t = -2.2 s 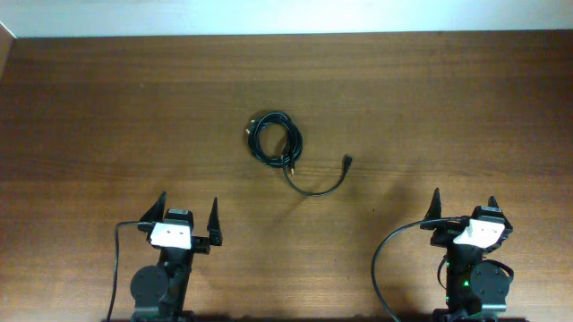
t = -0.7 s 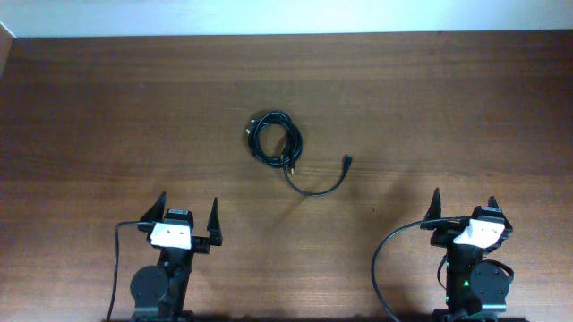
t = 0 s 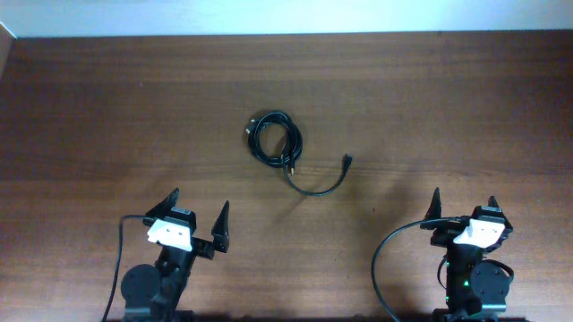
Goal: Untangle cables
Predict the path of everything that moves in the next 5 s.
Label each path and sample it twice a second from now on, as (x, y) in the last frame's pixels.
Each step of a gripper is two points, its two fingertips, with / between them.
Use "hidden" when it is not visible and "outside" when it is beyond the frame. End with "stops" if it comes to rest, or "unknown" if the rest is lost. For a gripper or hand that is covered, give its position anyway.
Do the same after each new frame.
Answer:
black cable: (292, 157) (292, 157) (292, 157) (292, 157) (292, 164) (296, 196) (304, 231) (318, 220) (332, 198) (321, 207) (316, 216)
black cable with gold plug: (275, 140) (275, 140) (275, 140) (275, 140) (275, 148) (279, 181) (287, 216) (299, 212) (309, 204) (300, 214) (295, 223)
black cable with silver plugs: (274, 139) (274, 139) (274, 139) (274, 139) (274, 147) (278, 180) (286, 215) (298, 212) (308, 204) (298, 214) (293, 223)
robot's left gripper: (180, 190)/(226, 202) (218, 197)/(255, 220) (198, 178)/(238, 175) (228, 147)/(264, 143) (250, 146)/(268, 142) (255, 202)/(275, 197) (283, 174)/(291, 205) (292, 189)/(295, 191) (284, 187)/(285, 187) (275, 192)/(275, 192) (263, 218)/(263, 218)

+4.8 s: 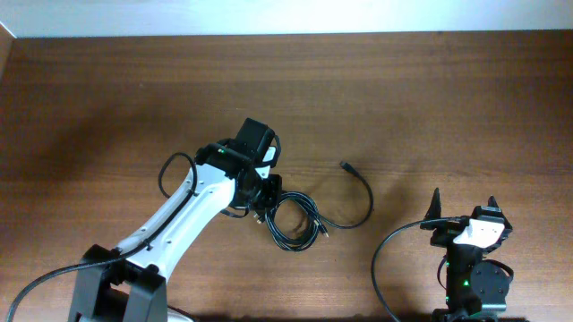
black cable: (315, 212) (317, 221) (318, 220) (324, 224) (328, 237) (329, 242) (345, 238) (340, 224) (341, 225) (340, 217) (337, 197)
black cable with gold plug: (294, 221) (297, 226) (300, 227) (304, 233) (307, 241) (308, 243) (329, 234) (329, 217) (329, 216) (332, 204) (336, 182)
black cable with silver plugs: (292, 221) (296, 226) (298, 227) (302, 232) (305, 241) (306, 241) (328, 233) (324, 218) (323, 217) (327, 205) (331, 182)
robot's left gripper: (270, 203)/(270, 203) (273, 212)/(273, 212) (277, 206)/(277, 206) (282, 215)/(282, 215) (287, 220)/(287, 220) (291, 222)/(291, 222) (318, 213)/(318, 213) (294, 182)/(294, 182) (274, 189)/(315, 189) (333, 209)/(340, 204) (353, 161)/(354, 161)
robot's right gripper: (438, 190)/(488, 197) (438, 190)/(488, 197) (438, 190)/(488, 197) (365, 236)/(387, 210) (358, 217)/(366, 213) (355, 226)/(363, 219) (350, 225)/(365, 217) (347, 226)/(347, 226) (375, 205)/(385, 215) (378, 219)/(392, 235) (361, 211)/(372, 219)

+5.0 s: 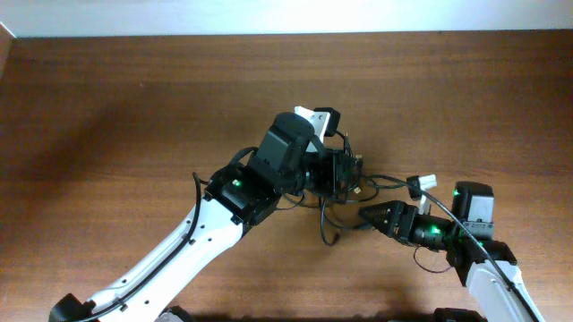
black cable: (337, 197) (340, 202) (333, 197) (339, 191) (357, 164) (282, 134) (313, 157) (291, 94) (298, 79) (341, 119) (374, 134)
black cable with gold plug: (336, 182) (340, 185) (325, 177) (332, 179) (366, 178) (349, 163) (345, 161) (340, 161) (340, 167) (343, 175) (344, 177)
black cable with silver plugs: (331, 182) (336, 186) (322, 177) (327, 180) (361, 183) (342, 170) (333, 170) (327, 170) (328, 174) (331, 184) (331, 186)
robot's left gripper: (353, 161)/(354, 161) (326, 171)/(344, 173) (344, 212)/(365, 224) (361, 186)/(361, 186) (380, 125)/(380, 125) (193, 81)/(193, 81) (291, 145)/(291, 145) (263, 50)/(263, 50) (251, 68)/(251, 68) (337, 106)/(337, 106) (383, 122)/(383, 122)
robot's right gripper: (361, 211)/(372, 219) (362, 187)/(370, 191) (414, 209)/(428, 239) (411, 224)/(431, 253) (346, 205)/(355, 201) (415, 201)/(423, 205) (401, 201)/(430, 223) (340, 188)/(363, 181) (341, 114)/(341, 114) (369, 155)/(369, 155) (362, 148)/(367, 141)

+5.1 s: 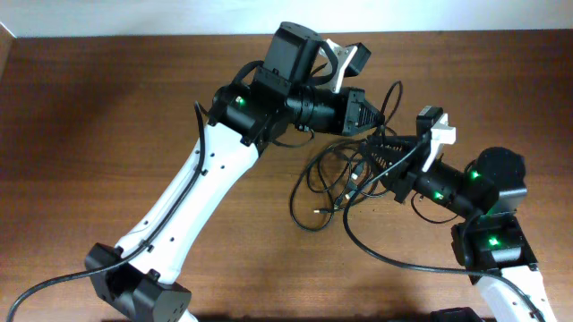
black cable: (378, 134) (391, 113) (529, 107) (559, 133) (557, 150) stops
black cable with gold plug: (344, 177) (345, 178) (346, 178) (346, 178) (346, 178) (346, 178) (346, 178) (346, 178) (346, 178) (344, 175) (339, 166)
black cable with silver plugs: (331, 186) (331, 186) (331, 186) (331, 186) (331, 186) (331, 186) (331, 186) (331, 186) (331, 186) (328, 187) (317, 188)
robot's left gripper: (383, 122)/(383, 122) (385, 124)/(385, 124) (315, 122)/(360, 116) (315, 122)/(359, 116) (315, 122)/(359, 116) (315, 122)/(359, 116) (315, 122)/(359, 116) (299, 143)/(345, 138) (241, 192)/(283, 174) (292, 181)/(332, 172) (327, 184)/(327, 184)
robot's right gripper: (362, 146)/(369, 139) (373, 129)/(373, 129) outside outside (488, 114)/(533, 132) (424, 185)/(456, 203) (418, 165)/(442, 181) (385, 184)/(414, 196) (389, 185)/(421, 198) (399, 181)/(432, 200) (401, 183)/(436, 204)

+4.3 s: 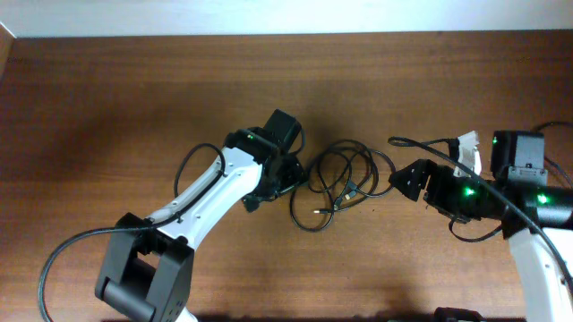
black cable with gold plug: (346, 178) (340, 169) (335, 160) (329, 159) (332, 158) (341, 157) (351, 167) (390, 152) (454, 157) (443, 207) (431, 244)
black cable with silver plugs: (331, 186) (321, 188) (310, 189) (306, 194) (310, 196) (312, 195) (311, 210) (313, 199) (329, 184) (333, 182) (333, 182)
robot's left gripper: (260, 202)/(297, 183) (320, 182)/(342, 199) (315, 159)/(315, 159) (303, 168)/(303, 168) (309, 187)/(309, 187) (310, 164)/(310, 164) (323, 194)/(323, 194) (313, 174)/(330, 197) (334, 160)/(365, 193) (344, 168)/(375, 198) (343, 167)/(374, 198)
robot's right gripper: (391, 179)/(423, 195) (403, 183)/(439, 203) (401, 187)/(436, 208) (413, 221)/(457, 234) (416, 213)/(461, 225) (394, 209)/(431, 221) (371, 156)/(400, 158) (431, 142)/(432, 142) (510, 153)/(510, 153) (507, 197)/(507, 198) (467, 255)/(470, 259)

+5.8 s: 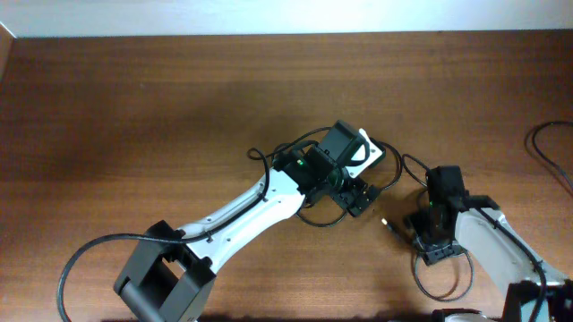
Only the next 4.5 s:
black cable with gold plug: (435, 257) (430, 181) (419, 172) (506, 36) (501, 53) (497, 70) (495, 76) stops
black cable with silver plugs: (333, 182) (333, 182) (333, 182) (333, 182) (333, 182) (333, 182) (344, 176) (397, 148) (406, 170) (405, 167)
robot's left gripper: (343, 167)/(374, 198) (343, 167)/(374, 198) (343, 167)/(374, 198) (343, 167)/(374, 198) (343, 167)/(374, 198) (242, 124)/(289, 145) (172, 195)/(228, 213) stops
robot's right gripper: (410, 232)/(422, 255) (434, 143)/(469, 166) (441, 165)/(445, 166) (555, 17)/(555, 17) (552, 29)/outside (531, 77)/outside (289, 168)/(312, 157) (413, 132)/(413, 133) (411, 175)/(448, 195) (402, 135)/(438, 157)

